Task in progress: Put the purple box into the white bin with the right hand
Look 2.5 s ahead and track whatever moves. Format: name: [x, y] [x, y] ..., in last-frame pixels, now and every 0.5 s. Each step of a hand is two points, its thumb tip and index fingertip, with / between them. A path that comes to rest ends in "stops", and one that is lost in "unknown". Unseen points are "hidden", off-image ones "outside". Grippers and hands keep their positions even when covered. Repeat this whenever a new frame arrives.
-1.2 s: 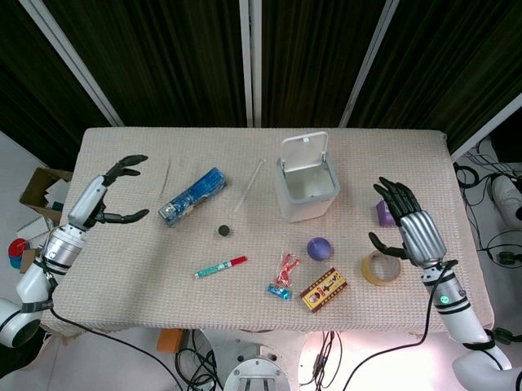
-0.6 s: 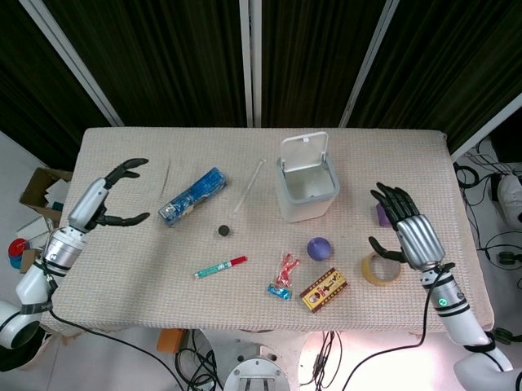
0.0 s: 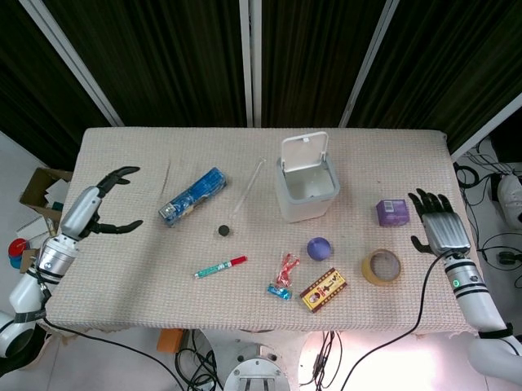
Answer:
purple box: [392, 213] [392, 213] [392, 211] [384, 194] [355, 176] [323, 180]
left robot hand: [143, 221]/[139, 169] [130, 223]/[125, 172] [123, 223]/[116, 173] [123, 224]/[115, 174] [117, 224]/[109, 175] [111, 224]/[102, 176]
right robot hand: [412, 236]/[409, 194] [401, 229]/[396, 191] [391, 224]/[385, 193] [382, 207]/[378, 178] [353, 192]/[349, 158] [325, 195]/[325, 153]

